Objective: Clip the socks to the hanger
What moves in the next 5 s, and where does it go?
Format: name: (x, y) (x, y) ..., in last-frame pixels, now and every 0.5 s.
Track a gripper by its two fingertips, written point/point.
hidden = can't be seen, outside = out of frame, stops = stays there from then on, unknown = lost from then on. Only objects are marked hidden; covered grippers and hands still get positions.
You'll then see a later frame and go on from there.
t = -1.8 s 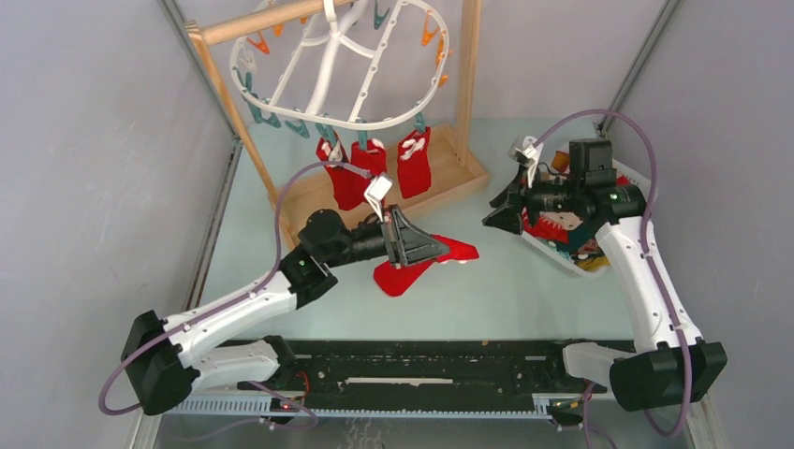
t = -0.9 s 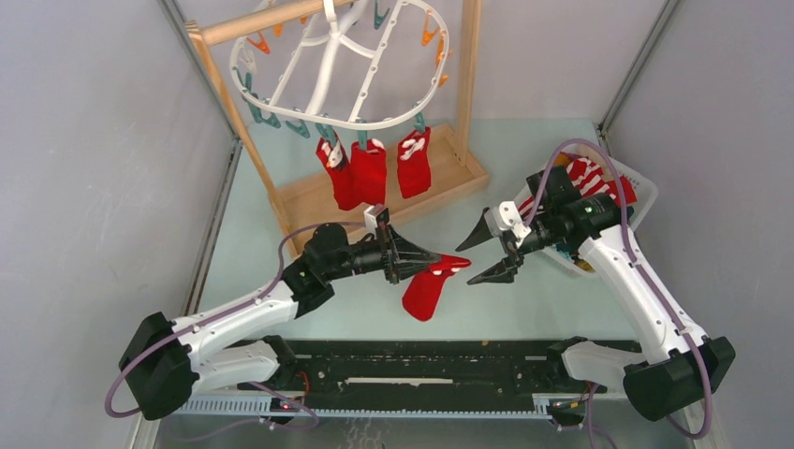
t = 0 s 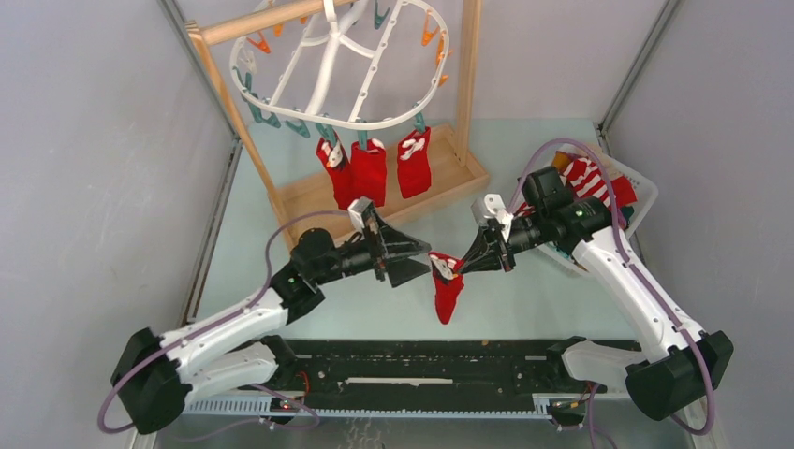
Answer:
red sock with white pattern: (447, 284) (448, 276) (444, 279) (440, 283) (434, 284) (410, 269) (398, 260) (393, 260) (389, 260) (383, 261) (377, 260)
white oval clip hanger: (339, 57) (339, 57) (339, 57) (339, 57) (339, 57) (339, 57) (339, 57) (339, 57) (339, 57) (358, 51) (363, 48)
red sock with white pattern: (337, 171) (337, 171) (337, 171) (337, 171) (337, 171) (337, 171) (337, 171) (337, 171) (337, 171) (375, 163) (398, 158)
red sock with white pattern: (368, 172) (368, 172) (368, 172) (368, 172) (368, 172) (368, 172) (368, 172) (368, 172) (368, 172) (406, 156) (428, 145)
red sock with white pattern: (413, 162) (413, 162) (413, 162) (413, 162) (413, 162) (413, 162) (413, 162) (413, 162) (413, 162) (444, 138) (455, 123)
robot's left gripper: (429, 266)/(430, 246) (376, 249)/(394, 279) (407, 249)/(420, 285) (426, 246)/(434, 273) (433, 262)/(433, 262) (402, 247)/(402, 247) (390, 241)/(390, 241) (389, 243)/(389, 243) (386, 243)/(386, 243) (381, 246)/(381, 246) (376, 243)/(376, 243)
robot's right gripper: (456, 269)/(456, 269) (457, 261)/(457, 261) (455, 263)/(455, 263) (450, 268)/(450, 268) (449, 266)/(449, 266) (462, 212)/(462, 190) (447, 113)/(459, 115) (428, 94)/(436, 110) (423, 93)/(426, 100) (464, 64)/(464, 66) (488, 36)/(490, 47)

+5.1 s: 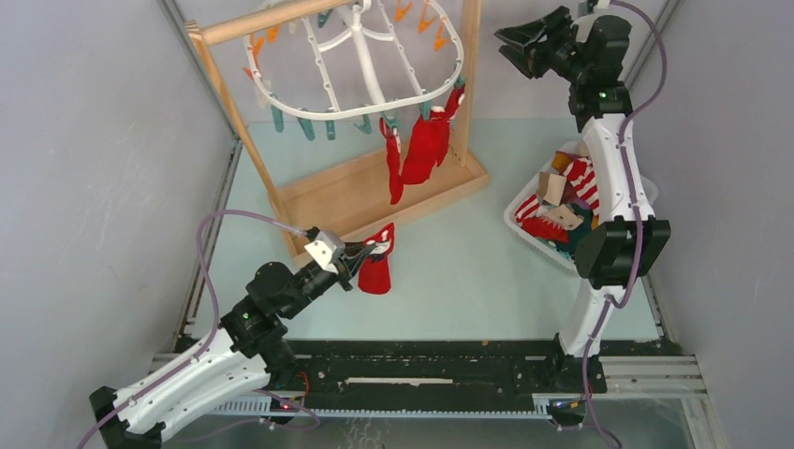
red sock with white pattern: (376, 258) (371, 251) (368, 245) (366, 239) (365, 235) (366, 233) (367, 232) stops
red sock with white pattern: (393, 160) (415, 145) (418, 142) (407, 148) (400, 152) (403, 153) (409, 152) (416, 149) stops
red sock with white pattern: (423, 146) (441, 128) (443, 126) (435, 135) (431, 141) (431, 141) (434, 138) (439, 132) stops
red sock with white pattern: (445, 125) (454, 104) (457, 101) (455, 111) (454, 117) (455, 117) (455, 112) (453, 106) stops
robot's left gripper: (375, 242)/(375, 242) (370, 238)/(370, 238) (370, 232)/(370, 232) (358, 222)/(358, 222) (360, 220)/(360, 220) (358, 217)/(358, 217) stops
robot's right gripper: (500, 33)/(503, 47) (513, 84)/(524, 72) (448, 210)/(446, 170) (383, 173)/(391, 153) (365, 158)/(379, 138) (366, 149)/(381, 130) (360, 142)/(379, 121) (357, 128)/(376, 108) (361, 125)/(379, 106) (363, 123)/(379, 106) (367, 120)/(378, 108)

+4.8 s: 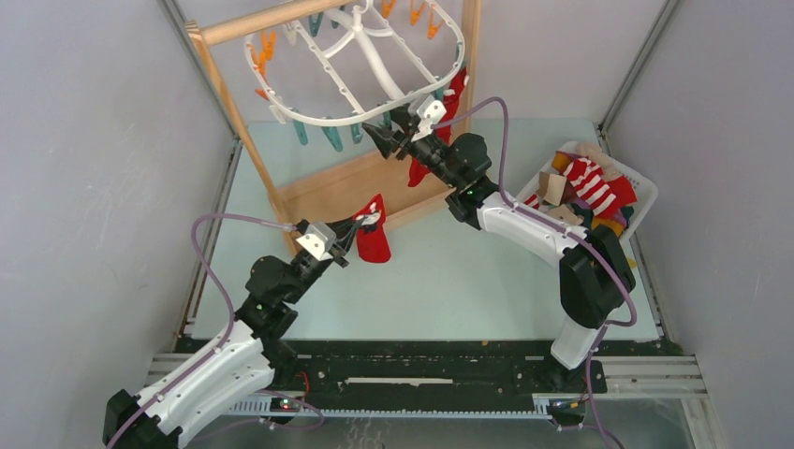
red sock with white pattern: (372, 229) (373, 230) (384, 219) (403, 198) (404, 189) (405, 187) (403, 186) (399, 186) (399, 186) (403, 187) (407, 184)
robot's left gripper: (363, 214)/(363, 214) (365, 215)/(365, 215) (372, 192)/(372, 192) (383, 176)/(383, 176) (384, 163)/(384, 163) (386, 165)/(386, 165) (387, 161)/(387, 161) (385, 157)/(385, 157) (388, 155)/(388, 155) (396, 166)/(396, 166) (395, 163)/(395, 163)
robot's right gripper: (365, 122)/(379, 106) (371, 116)/(376, 109) (374, 120)/(379, 114) (370, 123)/(374, 119) stops

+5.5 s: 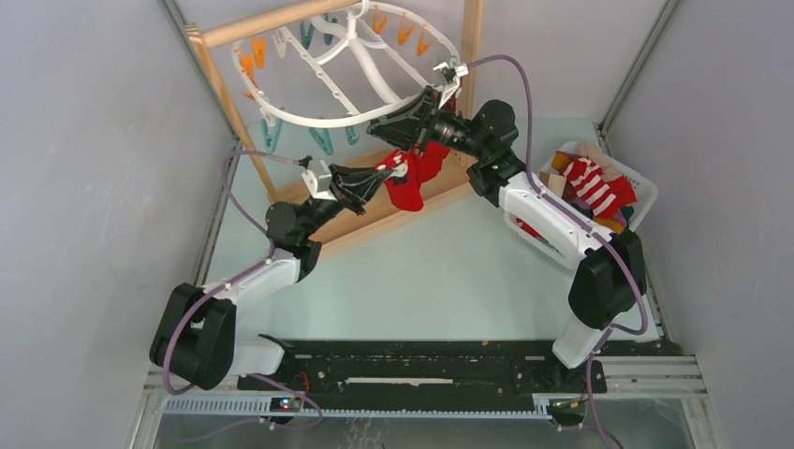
red sock with white pattern: (402, 181) (402, 183) (402, 183) (399, 191) (395, 197) (390, 201) (378, 210) (373, 219) (367, 222) (360, 224) (358, 225)
red sock with white pattern: (416, 149) (414, 149) (414, 150) (400, 153) (394, 152) (397, 149) (409, 151) (398, 155) (393, 158) stops
red sock with white pattern: (432, 141) (428, 142) (428, 143) (424, 143) (421, 142) (421, 138) (430, 135) (421, 140) (418, 144) stops
robot's left gripper: (391, 167)/(391, 167) (392, 165)/(392, 165) (393, 160)/(393, 160) (394, 160)/(394, 160) (393, 161)/(393, 161) (383, 177)/(383, 177) (371, 193)/(371, 193) (369, 202)/(369, 202) (359, 207)/(359, 207) stops
robot's right gripper: (368, 130)/(369, 125) (366, 134)/(367, 129) (367, 134)/(368, 130) (364, 147)/(365, 139) (363, 152)/(365, 141) (364, 159)/(370, 146) (377, 168)/(387, 148) (395, 178)/(404, 149) (369, 151)/(390, 123) (355, 149)/(378, 125) (348, 150)/(370, 129)

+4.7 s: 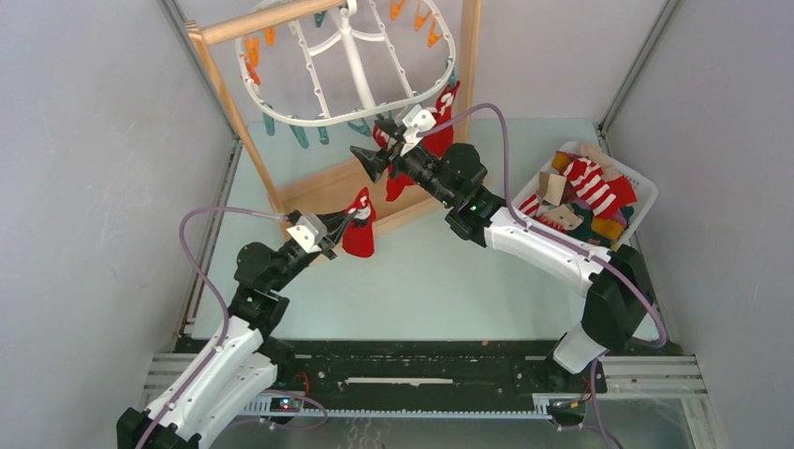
red sock with white pattern: (360, 224) (358, 225) (356, 226) (355, 226) (355, 226) (355, 226) (361, 229) (382, 239) (401, 249) (409, 260) (415, 270)
robot's left gripper: (356, 208)/(356, 208) (355, 209)/(355, 209) (350, 210)/(350, 210) (349, 210)/(349, 210) (349, 212)/(349, 212) (349, 212)/(349, 212) (351, 215)/(351, 215) (373, 222)/(373, 222) (402, 233)/(402, 233) (407, 237)/(407, 237) (400, 225)/(410, 255)
robot's right gripper: (351, 147)/(374, 123) (346, 149)/(367, 129) (338, 138)/(358, 120) (335, 133)/(357, 115) (331, 131)/(355, 115) (336, 130)/(359, 116) (360, 149)/(379, 121) (407, 229)/(405, 197) (415, 241)/(418, 212) (414, 238)/(416, 222) (417, 237)/(417, 237)

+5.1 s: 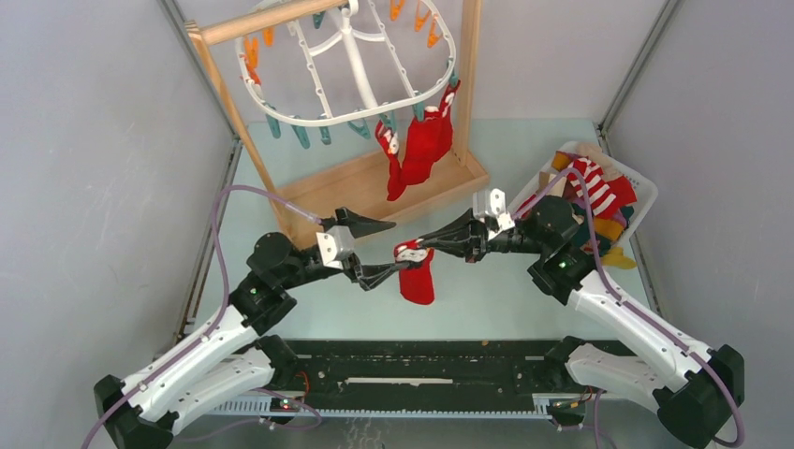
red sock with white pattern: (416, 272) (416, 273) (416, 275) (417, 276) (417, 271) (417, 259) (416, 248) (413, 241) (412, 237) stops
robot's left gripper: (397, 226)/(409, 261) (408, 236)/(414, 260) (413, 257)/(413, 257) (405, 257)/(405, 257) (406, 252)/(406, 252) (392, 227)/(403, 253) (335, 199)/(360, 203) (334, 156)/(359, 148) (350, 154)/(374, 150) (349, 139)/(371, 135) (349, 126)/(371, 121)
robot's right gripper: (419, 240)/(419, 240) (416, 252)/(416, 252) (417, 251)/(417, 251) (422, 267)/(420, 240) (415, 263)/(414, 250) (414, 251)/(414, 251) (415, 232)/(415, 232) (413, 220)/(413, 220) (413, 214)/(413, 214) stops

